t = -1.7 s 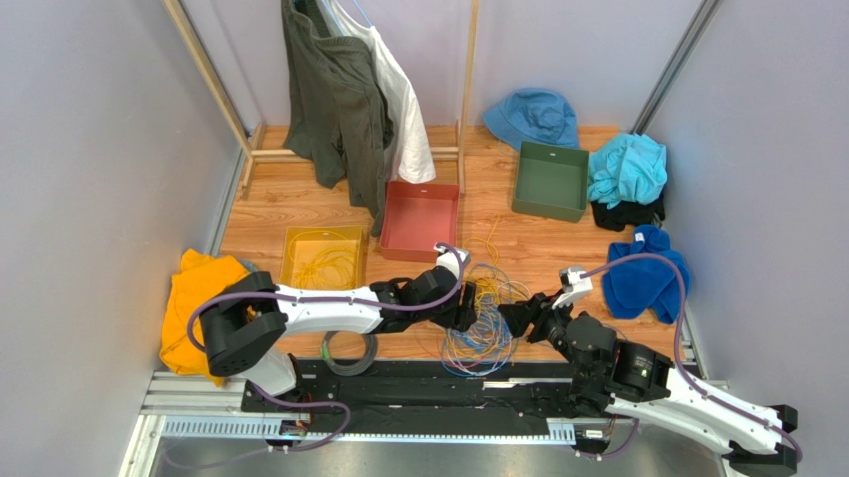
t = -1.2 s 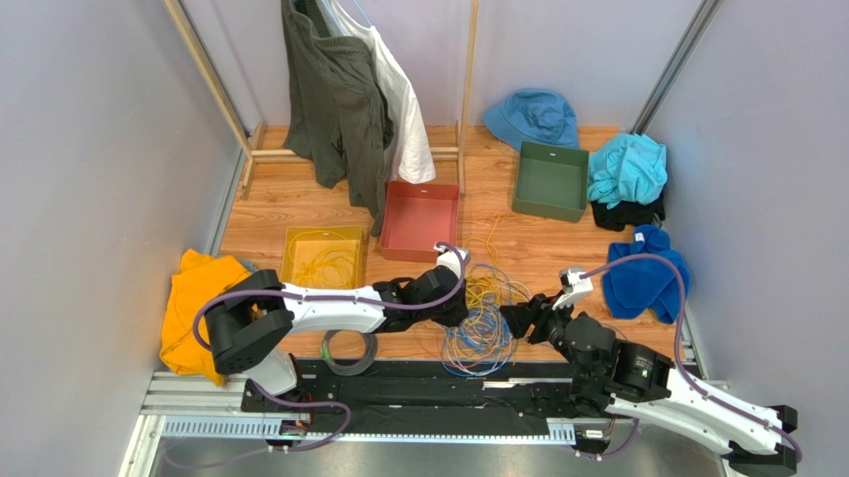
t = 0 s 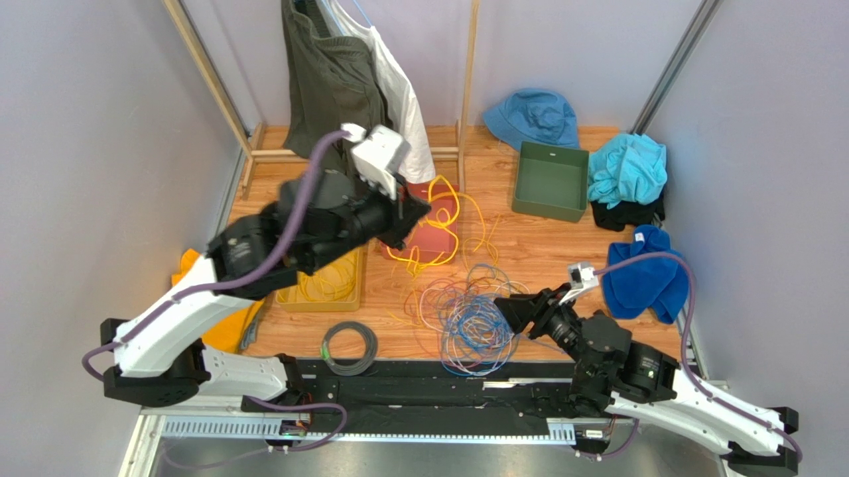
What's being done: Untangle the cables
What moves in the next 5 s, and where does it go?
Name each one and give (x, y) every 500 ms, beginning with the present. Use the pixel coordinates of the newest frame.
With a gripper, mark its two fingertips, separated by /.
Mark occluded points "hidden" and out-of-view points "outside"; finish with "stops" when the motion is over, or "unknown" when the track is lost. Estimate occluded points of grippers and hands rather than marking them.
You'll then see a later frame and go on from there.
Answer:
yellow cable: (439, 225) (443, 279) (441, 294) (434, 292) (425, 286) (421, 282) (424, 251) (420, 231) (367, 240) (341, 248) (332, 259)
coiled yellow cable: (428, 245) (439, 287) (438, 300) (433, 299) (427, 294) stops
robot's left gripper: (431, 206)/(431, 206) (449, 269)/(449, 269) (442, 277)/(455, 284) (385, 293)/(409, 298) (378, 284)/(401, 285) (387, 275)/(387, 275) (395, 198)/(395, 198) (382, 155)/(382, 155) (315, 212)/(315, 212) (304, 207)/(304, 207) (294, 225)/(294, 225)

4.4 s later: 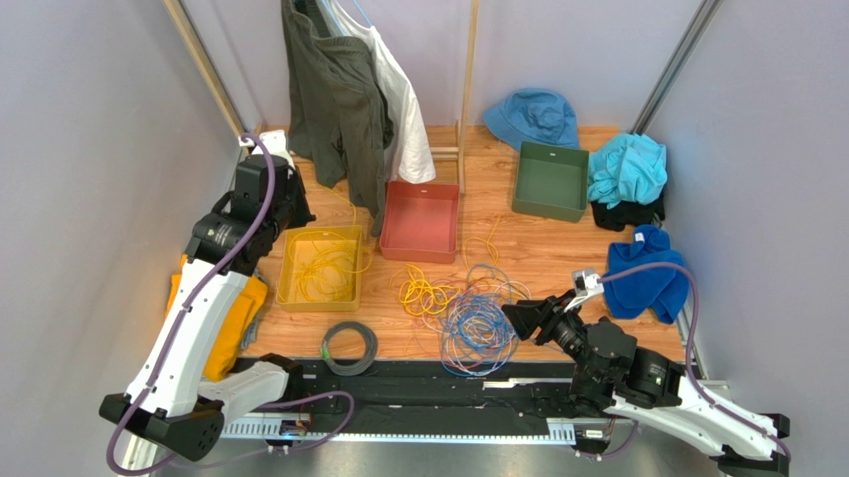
yellow cable: (342, 246) (333, 258) (326, 262) stops
thin blue cable: (478, 322) (478, 322) (478, 322) (478, 322) (478, 322) (478, 322) (478, 322) (478, 320) (495, 277) (527, 236) (511, 227)
robot's left gripper: (305, 204)/(305, 204) (295, 226)/(295, 226) (282, 217)/(282, 217) (289, 250)/(301, 247) (316, 243)/(353, 239) (411, 299)/(446, 312) (395, 314)/(427, 322) (392, 319)/(424, 325) (390, 312)/(422, 317) (437, 297)/(465, 311) (425, 277)/(452, 289)
robot's right gripper: (504, 306)/(518, 302) (505, 306)/(519, 302) (506, 305)/(519, 301) (506, 305)/(520, 301) (499, 304)/(514, 301) (493, 314)/(511, 311) (472, 335)/(488, 328) (471, 335)/(471, 335) (533, 211)/(533, 211) (569, 173)/(569, 173) (519, 212)/(519, 212)

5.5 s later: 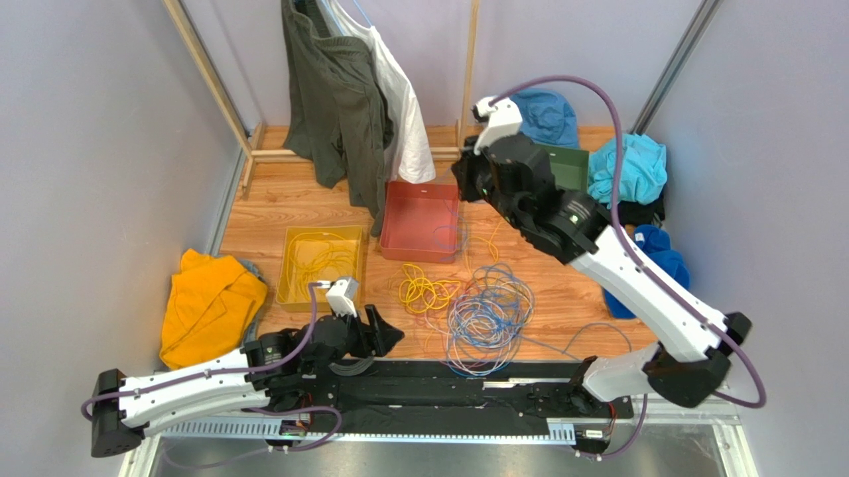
thin blue cable: (455, 223) (428, 182) (439, 205) (432, 221) stops
thin blue cable: (487, 311) (487, 311) (487, 311) (487, 311) (487, 311) (487, 311) (487, 311) (487, 311) (487, 311) (484, 307) (472, 270)
robot's left gripper: (380, 331)/(403, 332) (382, 333)/(404, 334) (384, 335)/(405, 336) (383, 338)/(404, 338) (385, 341)/(408, 342) (397, 344)/(420, 346) stops
robot's right gripper: (457, 163)/(457, 163) (436, 106)/(436, 106) (427, 155)/(427, 155) (418, 200)/(434, 197) (469, 264)/(486, 261) (480, 311)/(495, 308) (476, 313)/(488, 310) (471, 322)/(483, 318) (474, 324)/(486, 320) (470, 313)/(470, 313) (479, 260)/(479, 260)

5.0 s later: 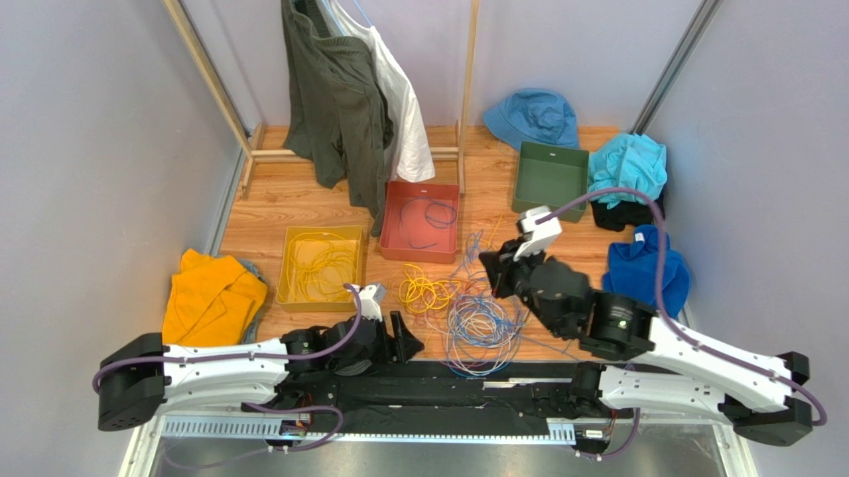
thin blue cable: (471, 266) (478, 266) (485, 266) (481, 300) (478, 302) (477, 288) (472, 255) (463, 242) (463, 253) (462, 262) (454, 271)
robot's left gripper: (401, 343)/(423, 345) (394, 347)/(416, 347) (394, 341)/(419, 344) (420, 310)/(442, 328) (453, 281)/(476, 309) (461, 290)/(480, 313) (416, 322)/(435, 339) (402, 284)/(423, 309) (449, 272)/(474, 303) (466, 265)/(469, 268) (443, 258)/(443, 258)
robot's right gripper: (482, 254)/(482, 254) (498, 167)/(498, 167) (498, 247)/(498, 247) (495, 285)/(495, 285) (485, 295)/(485, 295) (487, 294)/(487, 294) (481, 209)/(481, 209) (477, 212)/(477, 212) (466, 229)/(466, 229) (489, 236)/(489, 236) (486, 258)/(500, 251)

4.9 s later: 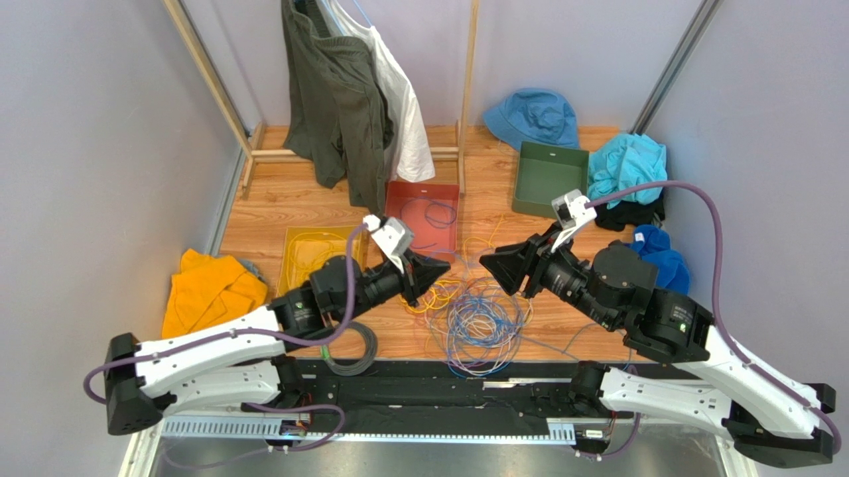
thin blue cable: (458, 273) (431, 248) (423, 233) (420, 228) (416, 215) (414, 191) (421, 200) (428, 221) stops
robot's left gripper: (449, 265)/(449, 265) (418, 225)/(418, 225) (422, 210)/(422, 210) (416, 202)/(416, 202) (407, 172)/(407, 172) (404, 123)/(404, 123) (414, 156)/(414, 156) (406, 206)/(406, 206) (376, 205)/(411, 206) (407, 276)/(439, 289) (399, 330)/(428, 342)
robot's right gripper: (483, 255)/(497, 248) (480, 274)/(491, 268) (455, 280)/(469, 271) (481, 267)/(494, 261) (518, 278)/(530, 272) (510, 283)/(523, 277) (510, 285)/(522, 280) (505, 290)/(516, 286) (499, 292)/(510, 287) (481, 313)/(492, 310) (459, 334)/(469, 330)

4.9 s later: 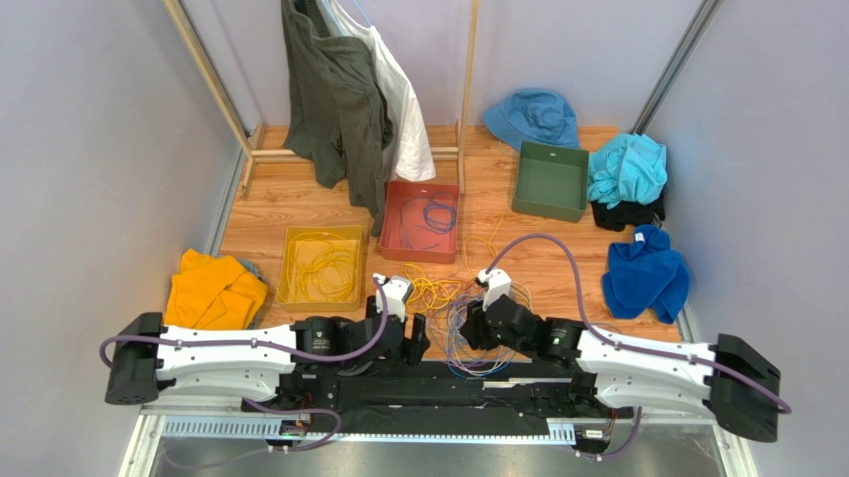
thin blue cable: (480, 322) (480, 322) (493, 283) (497, 289) (492, 294) (492, 295) (469, 286) (448, 239) (428, 171) (419, 157) (406, 147)
long bright blue cable: (483, 330) (483, 330) (480, 326) (474, 354) (471, 356) (471, 356) (471, 356) (472, 373) stops
robot's left gripper: (399, 329)/(429, 342) (395, 329)/(424, 339) (387, 325)/(416, 335) (413, 308)/(436, 330) (438, 284)/(464, 317) (459, 289)/(459, 289) (426, 277)/(426, 277) (411, 201)/(411, 201) (413, 115)/(413, 115) (407, 112)/(407, 112) (406, 109)/(406, 109)
robot's right gripper: (460, 330)/(471, 326) (463, 330)/(463, 330) (499, 265)/(499, 265) (506, 262)/(506, 262) (498, 269)/(498, 269) (495, 275)/(495, 275) (503, 284)/(509, 280) (502, 298)/(509, 294) (494, 308)/(502, 304) stops

